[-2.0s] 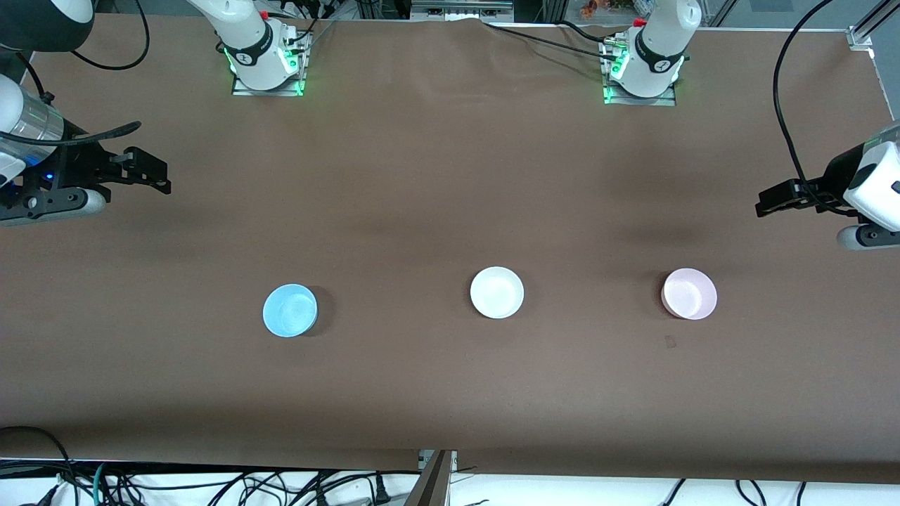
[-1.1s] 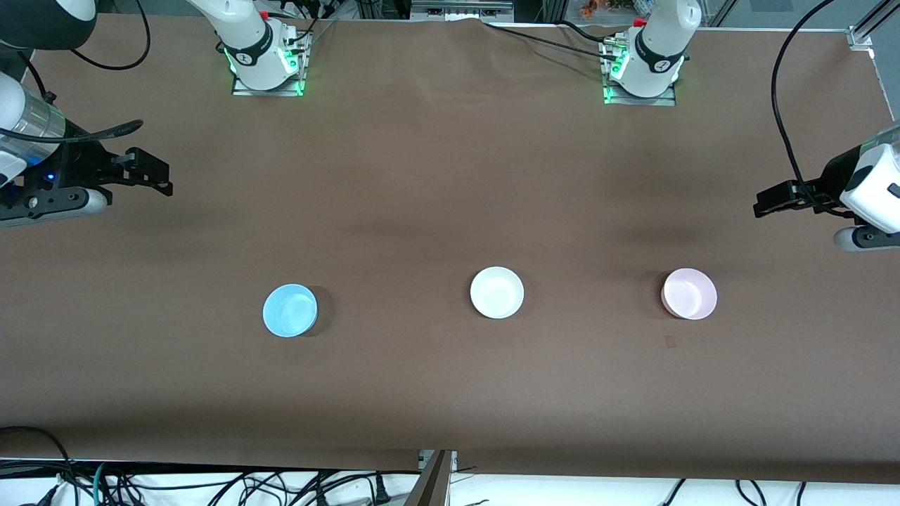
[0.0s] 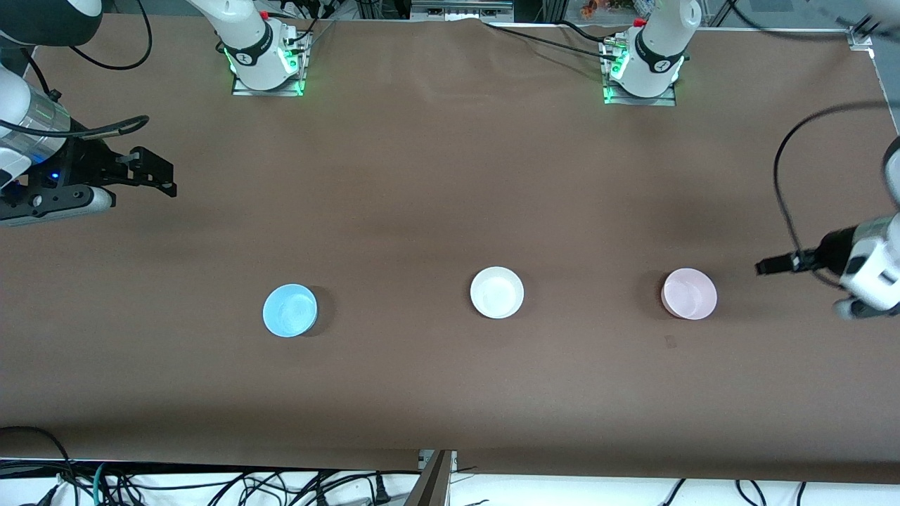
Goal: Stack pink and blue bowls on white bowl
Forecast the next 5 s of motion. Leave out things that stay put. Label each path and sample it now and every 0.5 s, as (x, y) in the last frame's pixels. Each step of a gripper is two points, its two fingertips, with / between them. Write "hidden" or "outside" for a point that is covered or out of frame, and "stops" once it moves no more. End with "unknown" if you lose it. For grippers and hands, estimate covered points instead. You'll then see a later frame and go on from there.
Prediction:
pink bowl: (689, 294) (689, 294) (689, 294) (689, 294) (684, 294) (625, 301) (565, 301) (523, 293) (499, 289) stops
blue bowl: (290, 311) (290, 311) (290, 311) (290, 311) (290, 311) (290, 311) (291, 311) (293, 311) (297, 310) (305, 307) (313, 305)
robot's left gripper: (756, 270)/(799, 264) (720, 299)/(753, 298) (703, 294)/(732, 295) (703, 293)/(723, 295) (709, 294)/(710, 294) (661, 308)/(662, 308) (556, 290)/(557, 290) (527, 288)/(528, 288) stops
robot's right gripper: (116, 202)/(172, 193) (116, 202)/(172, 193) (119, 207)/(174, 198) (163, 242)/(211, 234) (206, 286)/(248, 278) (244, 305)/(283, 295) (244, 317)/(280, 310) (262, 315)/(277, 313) (270, 315)/(271, 315) (286, 310)/(286, 309) (294, 308)/(295, 308)

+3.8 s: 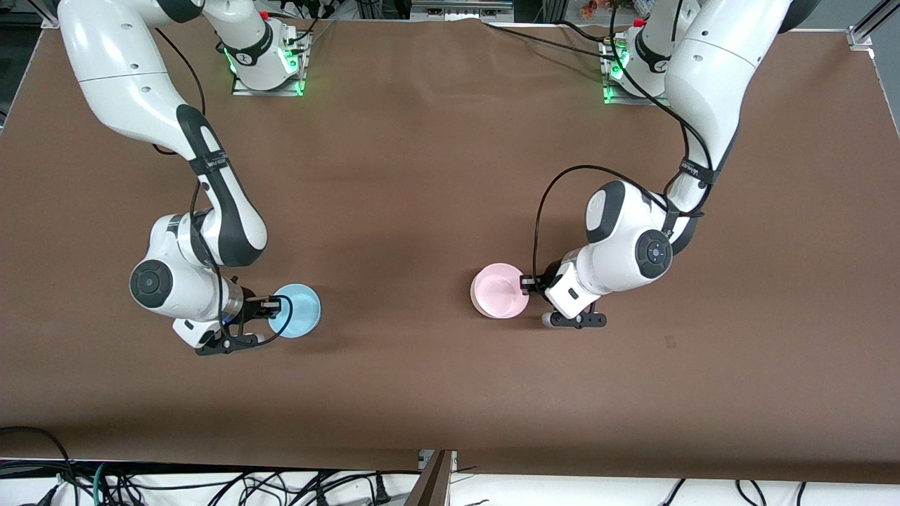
blue bowl: (294, 311) (302, 308) (310, 306) (317, 304) (335, 296) (389, 288) (485, 286) (501, 291) stops
robot's left gripper: (524, 290)/(525, 290) (524, 289)/(525, 289) (523, 288)/(524, 289) (522, 287)/(523, 287) (515, 293)/(531, 292) (626, 288)/(665, 280) (715, 223)/(765, 217) (741, 202)/(794, 198) (744, 205)/(796, 201) stops
robot's right gripper: (270, 315)/(271, 315) (273, 316)/(274, 316) (293, 308)/(293, 308) (293, 308)/(294, 308) (305, 300)/(306, 300) (358, 286)/(359, 286) (468, 278)/(469, 278) (477, 287)/(478, 287) (476, 280)/(477, 280) stops

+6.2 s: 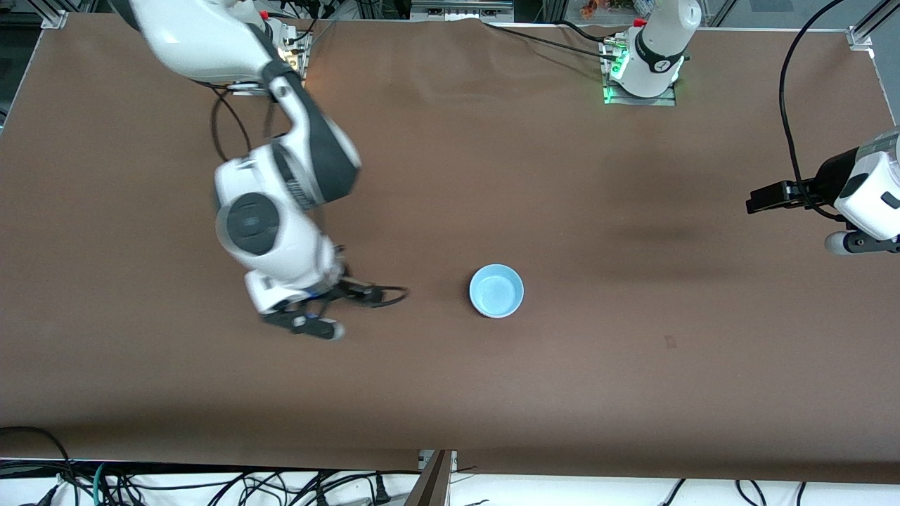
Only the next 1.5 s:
robot's right gripper: (328, 291)/(371, 302) (260, 254)/(309, 261) (137, 184)/(192, 182) (110, 164)/(165, 158)

